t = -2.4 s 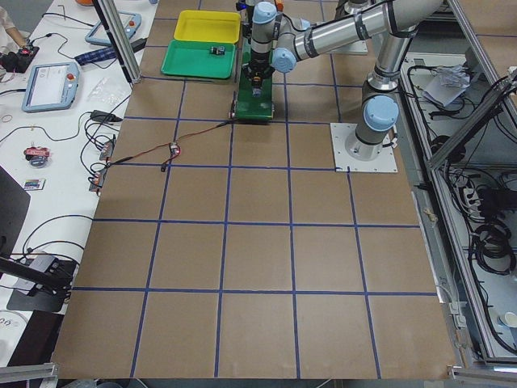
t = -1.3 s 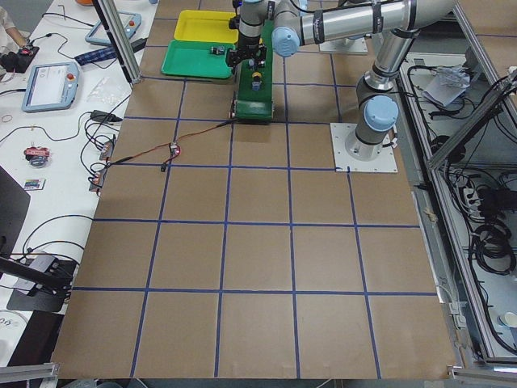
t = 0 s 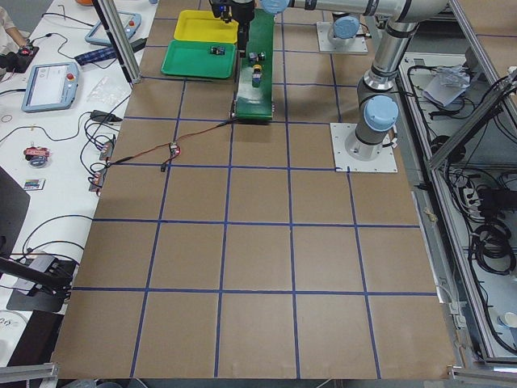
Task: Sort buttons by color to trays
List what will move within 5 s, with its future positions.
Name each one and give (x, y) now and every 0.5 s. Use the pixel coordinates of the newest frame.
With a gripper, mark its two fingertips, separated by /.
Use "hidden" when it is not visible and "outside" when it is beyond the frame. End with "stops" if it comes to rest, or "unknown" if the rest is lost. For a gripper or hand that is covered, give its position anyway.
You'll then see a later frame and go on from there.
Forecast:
yellow-capped push button: (257, 74) (257, 71) (257, 68) (258, 65) (258, 62) (258, 59) (258, 56) (258, 54) (258, 51) (258, 49) (258, 47)
green-capped push button: (257, 57) (257, 54) (257, 52) (257, 49) (257, 46) (258, 43) (256, 39) (253, 34) (250, 29) (238, 37) (225, 47)
robot's left gripper: (243, 58)/(246, 43) (247, 56)/(250, 41) (244, 60)/(245, 44) (244, 57)/(247, 41) (241, 64)/(242, 45) (243, 67)/(246, 51) (237, 65)/(240, 49) (235, 65)/(238, 49) (236, 64)/(239, 48) (240, 61)/(243, 45) (243, 60)/(245, 44)
robot's right gripper: (228, 24)/(228, 19) (225, 26)/(224, 21) (224, 26)/(222, 15) (234, 22)/(232, 13) (248, 32)/(246, 23) (257, 39)/(256, 30) (262, 44)/(261, 34) (263, 44)/(263, 38) (252, 33)/(252, 29) (234, 27)/(235, 23) (223, 41)/(223, 37)

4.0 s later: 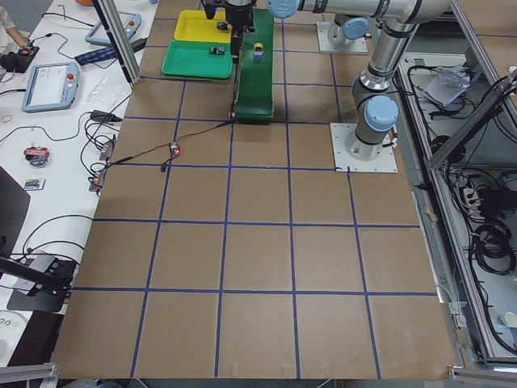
yellow-capped push button: (258, 51) (258, 49) (258, 46) (259, 44) (259, 41) (259, 38) (259, 36) (259, 34) (260, 32) stops
green-capped push button: (250, 28) (237, 38) (225, 47) (214, 56) stops
robot's right gripper: (251, 32)/(251, 28) (234, 27)/(234, 23) (222, 42)/(223, 38) (220, 54)/(220, 49) (223, 45)/(225, 34) (239, 27)/(245, 17) (250, 28)/(262, 19) (254, 29)/(268, 21) (256, 31)/(270, 24) (256, 35)/(269, 27) (256, 35)/(266, 29)

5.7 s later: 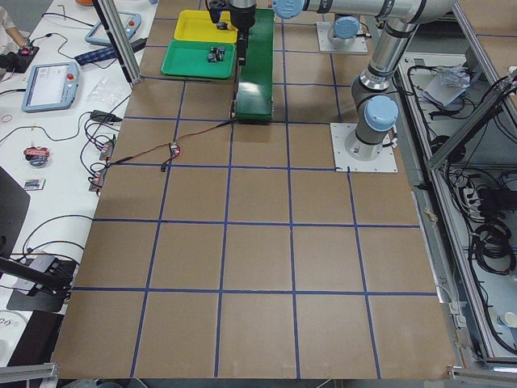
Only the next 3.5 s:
robot's right gripper: (244, 23)/(248, 20) (220, 20)/(224, 17) (205, 30)/(209, 27) (204, 29)/(211, 21) (219, 15)/(224, 6) (244, 3)/outside outside outside

